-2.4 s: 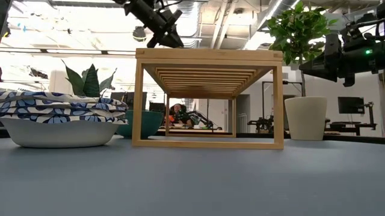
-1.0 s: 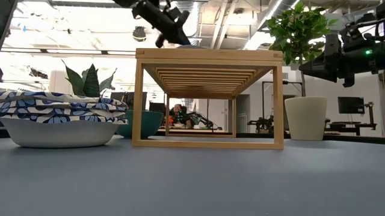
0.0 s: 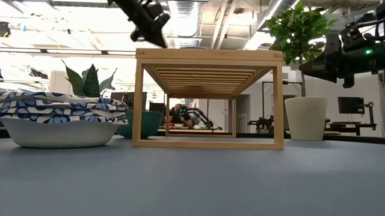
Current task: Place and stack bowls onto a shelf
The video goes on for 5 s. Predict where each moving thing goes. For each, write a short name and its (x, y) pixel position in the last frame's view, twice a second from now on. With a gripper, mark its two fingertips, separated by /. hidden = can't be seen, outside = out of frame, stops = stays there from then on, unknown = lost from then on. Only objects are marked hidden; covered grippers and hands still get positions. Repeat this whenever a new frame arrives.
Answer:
teal bowl: (138, 124) (138, 124) (138, 124) (138, 124) (138, 124) (137, 124) (140, 114) (149, 82) (164, 38) (181, 21) (189, 37)
robot's left gripper: (166, 48)/(167, 48) (135, 69)/(139, 69) (126, 95)/(131, 96) (125, 108)/(131, 109) (122, 112)/(127, 113) (122, 118)/(122, 118) (128, 107)/(128, 107) (135, 72)/(135, 72) (153, 29)/(153, 29) (170, 25)/(170, 25) (177, 41)/(177, 41)

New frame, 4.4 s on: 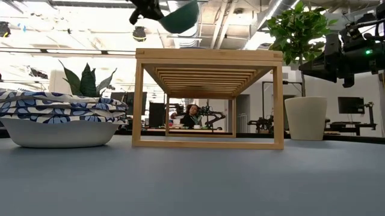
teal bowl: (179, 17) (189, 37) (189, 37) (189, 38) (192, 46) (190, 52) (194, 54) (196, 55) (196, 51) stops
robot's left gripper: (166, 21)/(166, 21) (177, 42)/(177, 42) (177, 42)/(177, 42) (177, 42)/(177, 42) (180, 39)/(181, 38) (184, 32)/(187, 29) (194, 51)/(194, 51) (197, 38)/(197, 38) (203, 54)/(203, 54) (176, 20)/(177, 19) (116, 42)/(118, 37)

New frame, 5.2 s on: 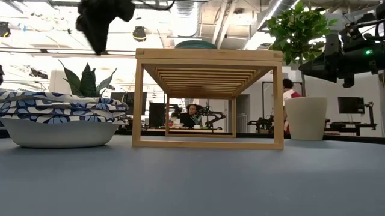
blue floral paper bowl: (59, 110) (59, 110) (59, 110) (59, 110) (59, 110) (58, 108) (53, 95) (64, 64) (130, 22) (177, 17) (196, 35)
robot's left gripper: (100, 55)/(103, 51) (52, 82)/(60, 80) (35, 97)/(44, 97) (35, 106)/(44, 104) (37, 105)/(37, 105) (32, 103)/(32, 103) (39, 82)/(39, 82) (46, 50)/(46, 50) (104, 12)/(104, 12) (159, 20)/(159, 20) (172, 48)/(172, 48)

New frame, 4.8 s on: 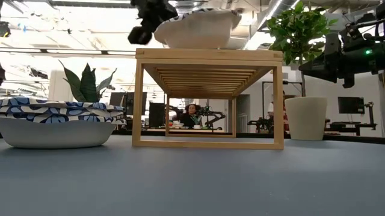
blue floral paper bowl: (197, 29) (194, 43) (191, 49) stops
robot's left gripper: (171, 42)/(171, 42) (168, 52)/(168, 52) (168, 55)/(171, 52) (129, 43)/(134, 36) (91, 60)/(96, 57) (49, 86)/(58, 86) (40, 93)/(49, 93) (33, 98)/(40, 101) (25, 111)/(33, 114) (32, 112)/(33, 113) (29, 110)/(29, 110)

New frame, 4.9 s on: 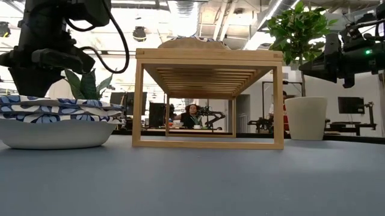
blue floral paper bowl: (55, 114) (58, 98) (53, 70) (106, 35) (156, 9) (183, 24) (190, 34) (191, 36) (192, 37) (193, 40) (195, 45)
robot's left gripper: (30, 112)/(30, 112) (43, 89)/(43, 89) (52, 56)/(52, 56) (100, 14)/(100, 14) (136, 7)/(136, 7) (165, 30)/(165, 30) (170, 39)/(170, 39) (168, 39)/(168, 39) (171, 42)/(171, 42) (172, 43)/(173, 41) (160, 35)/(164, 26)

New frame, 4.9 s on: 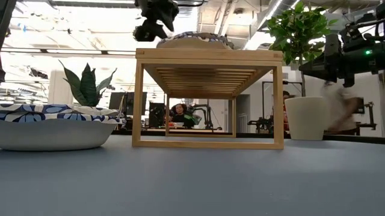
robot's left gripper: (169, 40)/(174, 32) (123, 27)/(124, 19) (106, 28)/(105, 19) (73, 61)/(71, 53) (26, 94)/(36, 92) (29, 105)/(39, 103) (25, 110)/(35, 107) (23, 111)/(33, 108) (23, 111)/(33, 108) (30, 110)/(30, 110) (28, 93)/(28, 93)

